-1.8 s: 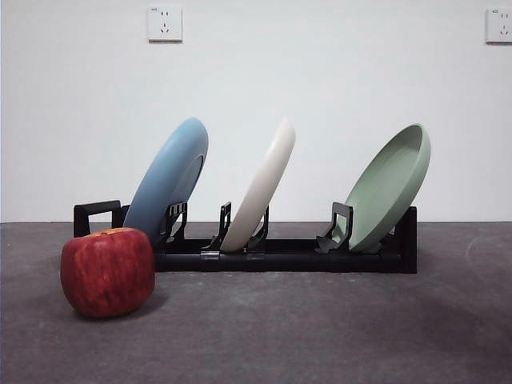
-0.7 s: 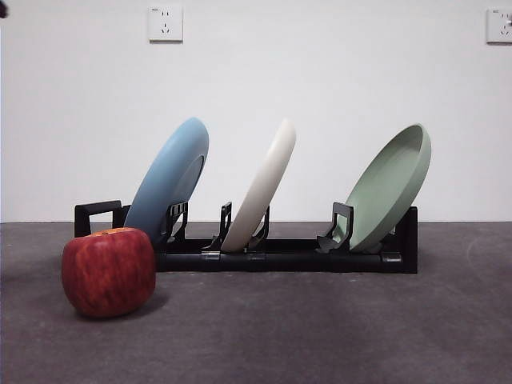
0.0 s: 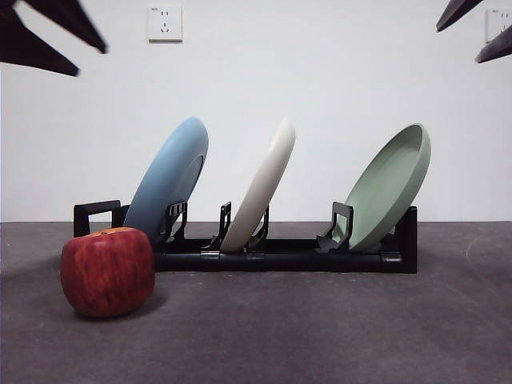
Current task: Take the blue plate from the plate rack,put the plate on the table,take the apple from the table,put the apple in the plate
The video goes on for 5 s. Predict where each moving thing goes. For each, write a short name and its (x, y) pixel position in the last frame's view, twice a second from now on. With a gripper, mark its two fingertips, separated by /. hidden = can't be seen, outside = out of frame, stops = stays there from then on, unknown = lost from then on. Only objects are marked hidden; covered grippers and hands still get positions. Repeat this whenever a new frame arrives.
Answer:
blue plate: (166, 183) (166, 183) (168, 174) (176, 104) (202, 58) (259, 139) (301, 286) (306, 310) stops
left gripper: (106, 51)/(78, 74) (161, 96)/(129, 114) (206, 124)/(174, 133) (212, 92)/(189, 83) outside (333, 104)/(316, 90) (378, 291)/(347, 260) (408, 122)/(315, 98) outside outside outside
right gripper: (438, 30)/(477, 62) (438, 31)/(479, 63) (438, 32)/(480, 64) (440, 34)/(482, 65) (447, 37)/(490, 65) (450, 36)/(494, 62) outside (442, 11)/(484, 45) (306, 4)/(355, 58) (143, 115)/(222, 143) (61, 246)/(161, 237)

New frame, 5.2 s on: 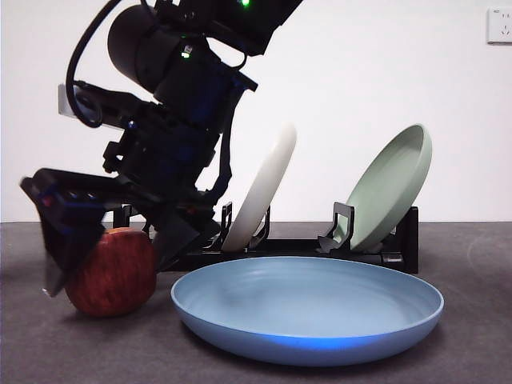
red apple: (110, 272) (122, 154) (273, 108) (304, 217) (305, 265) (305, 268) (300, 268) stops
left gripper: outside outside outside outside outside outside outside outside (101, 29)/(95, 37) (81, 66)/(74, 76) outside
right gripper: (50, 294)/(154, 270) (71, 169)/(163, 165) (228, 125)/(313, 117) (263, 237)/(343, 214) (262, 286)/(340, 260) (250, 234)/(334, 225) outside outside (382, 68)/(387, 76) (387, 114)/(391, 122) (387, 114)/(392, 122)

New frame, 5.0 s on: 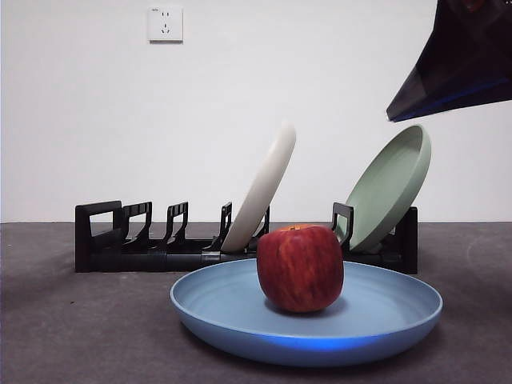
right gripper: (387, 114)/(392, 122) (387, 114)/(392, 122) (388, 113)/(393, 121) (403, 105)/(408, 113) outside outside outside outside outside outside outside

